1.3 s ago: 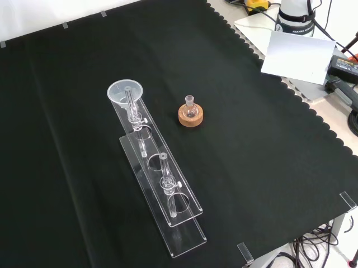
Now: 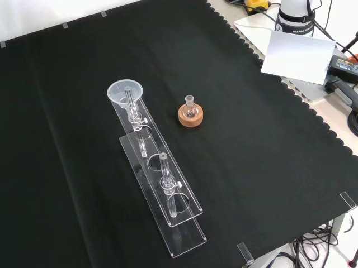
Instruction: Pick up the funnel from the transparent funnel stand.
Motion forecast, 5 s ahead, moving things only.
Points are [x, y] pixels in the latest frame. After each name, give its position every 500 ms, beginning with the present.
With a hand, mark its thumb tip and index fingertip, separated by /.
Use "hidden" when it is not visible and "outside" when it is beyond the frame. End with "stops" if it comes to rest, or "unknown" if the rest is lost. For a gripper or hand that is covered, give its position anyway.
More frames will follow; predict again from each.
five-fingered robot hand: outside outside outside [147, 40]/[95, 29] [154, 58]/[99, 52] [160, 76]/[103, 75] [159, 88]/[101, 89] [153, 95]/[95, 96] [150, 99]/[93, 101] [151, 102]/[95, 104] [150, 103]/[98, 105]

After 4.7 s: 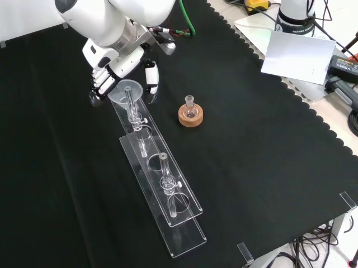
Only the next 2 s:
translucent plastic funnel: [125, 97] [125, 97] [126, 93] [129, 72] [131, 60]
five-fingered robot hand: [152, 103]/[96, 105] [149, 104]/[100, 106] [148, 100]/[101, 99] [148, 82]/[102, 76] [148, 71]/[102, 63]

